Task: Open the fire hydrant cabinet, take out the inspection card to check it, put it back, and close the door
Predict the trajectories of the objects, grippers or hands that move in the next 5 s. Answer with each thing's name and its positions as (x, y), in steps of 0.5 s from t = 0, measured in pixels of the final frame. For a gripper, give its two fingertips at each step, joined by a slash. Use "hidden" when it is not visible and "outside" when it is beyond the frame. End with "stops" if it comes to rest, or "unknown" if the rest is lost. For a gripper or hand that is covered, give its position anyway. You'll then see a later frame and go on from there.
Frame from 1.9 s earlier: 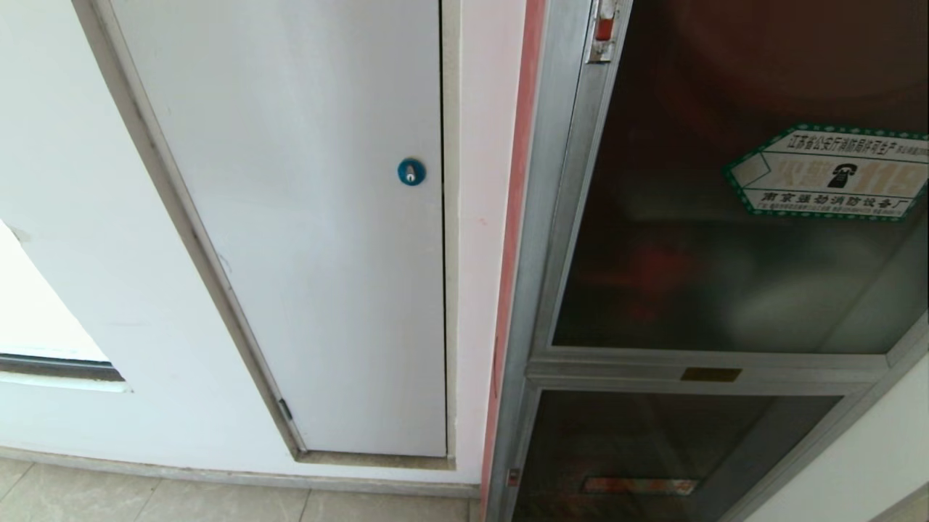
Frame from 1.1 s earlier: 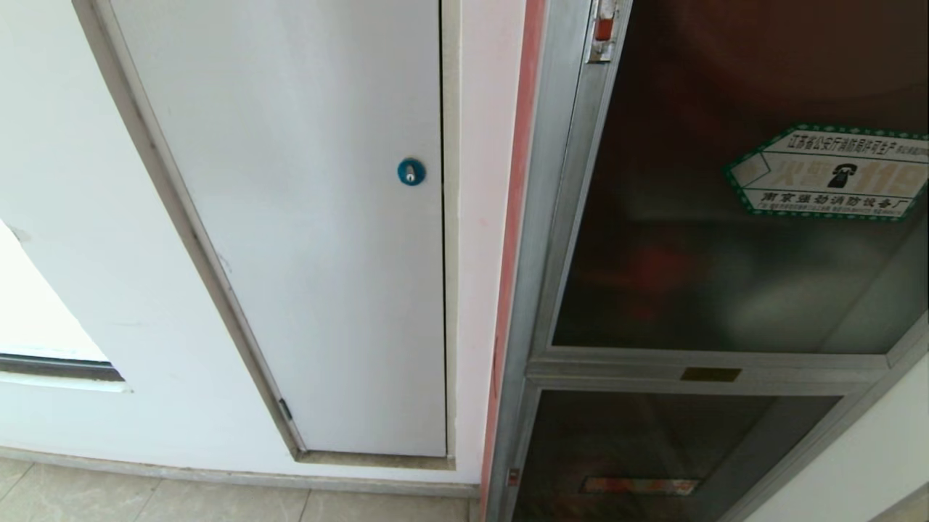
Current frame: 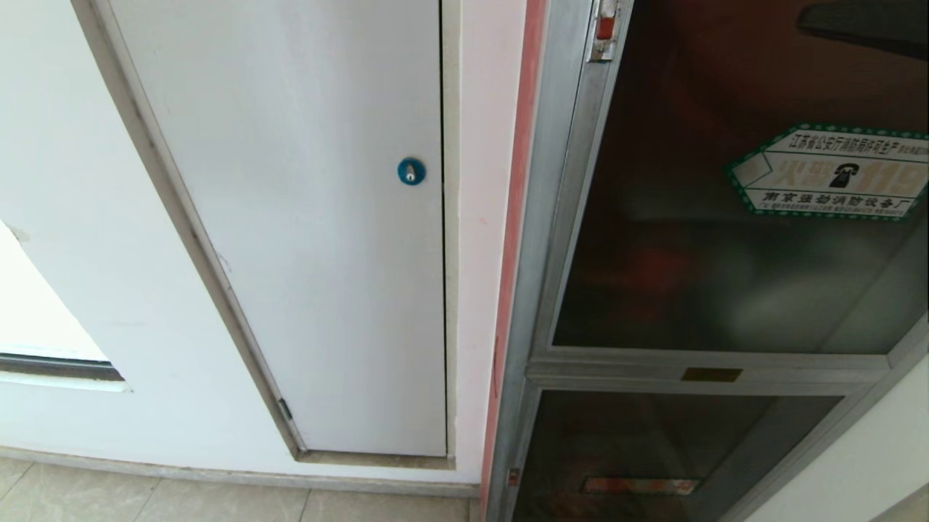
black robot gripper: (798, 25)/(801, 16) (703, 28)/(705, 20) (608, 30)/(610, 23) (600, 27)/(601, 20) (595, 24)/(598, 18) (595, 24)/(598, 17) (594, 31)/(597, 24) (601, 43)/(604, 35) (611, 49)/(614, 41) stops

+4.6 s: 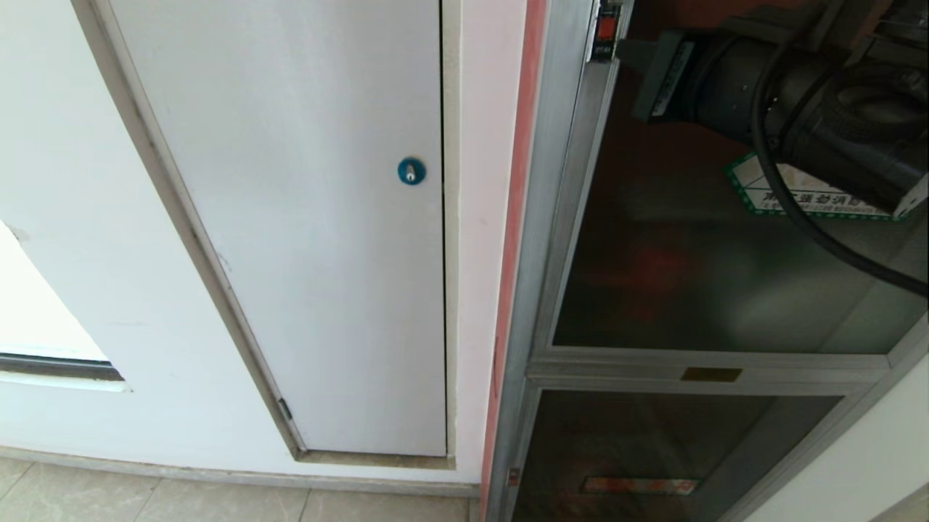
black robot gripper: (615, 51)/(621, 45) (609, 51)/(616, 45) (586, 46)/(593, 41) (567, 31)/(575, 25) (561, 7)/(570, 1) (564, 3)/(572, 0) (594, 4)/(602, 0) (599, 4)/(606, 0) (602, 2)/(609, 0) (603, 0)/(611, 0) (610, 0)/(617, 0)

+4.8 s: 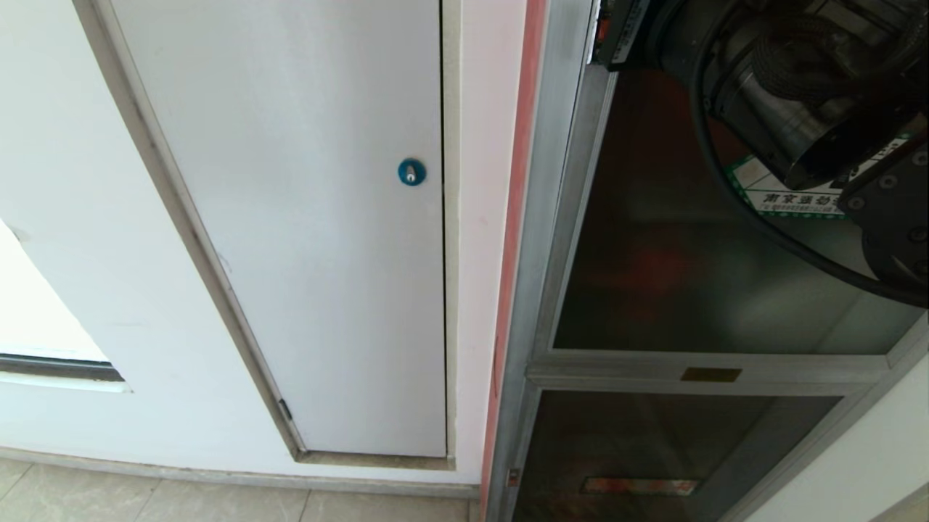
black robot gripper: (602, 0)/(610, 0) (620, 1)/(628, 0) (627, 12)/(634, 6) (592, 20)/(599, 14) (575, 9)/(582, 3) (582, 8)/(590, 2) (598, 6)/(605, 0) (600, 5)/(608, 0) (603, 3)/(611, 0) (614, 1)/(621, 0) (631, 0)/(638, 0)

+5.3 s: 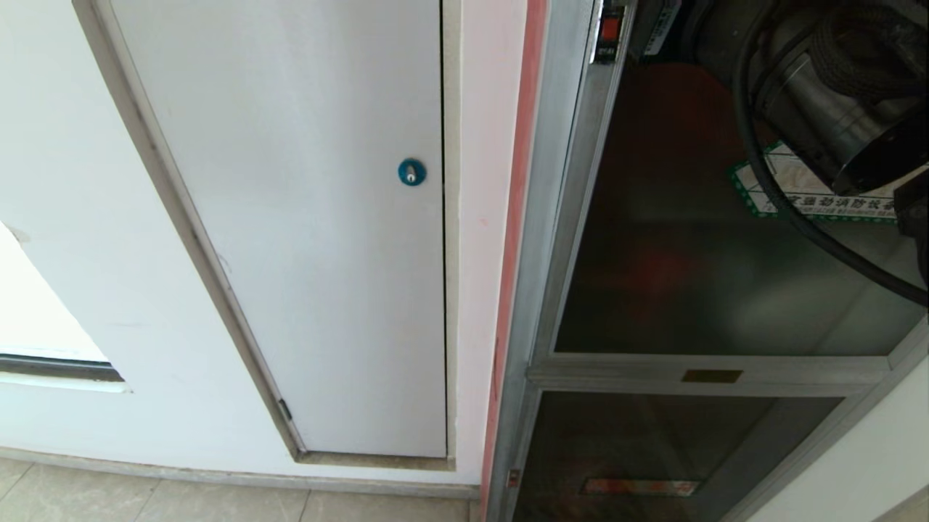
black robot gripper: (639, 0)/(646, 0) (633, 1)/(640, 0) (626, 8)/(633, 4) (622, 22)/(629, 16) (620, 22)/(628, 16) (603, 15)/(610, 9) (585, 7)/(592, 1) (590, 7)/(597, 1) (595, 7)/(603, 1) stops

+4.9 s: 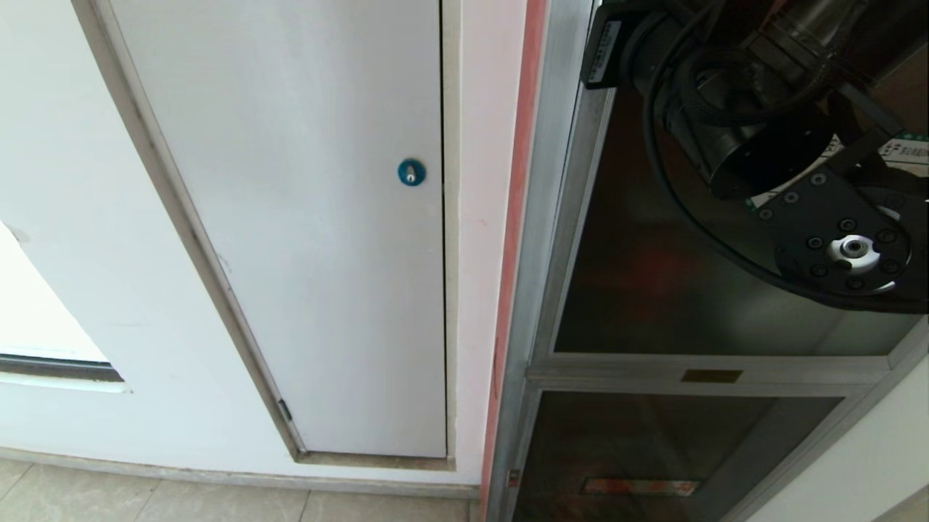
black robot gripper: (601, 6)/(608, 0) (604, 4)/(611, 0) (610, 4)/(617, 0) (609, 10)/(616, 6) (607, 18)/(614, 12) (604, 33)/(611, 28) (621, 79)/(629, 73) (698, 104)/(707, 97) (754, 110)/(764, 103) (811, 117)/(821, 109) (845, 120)/(855, 113)

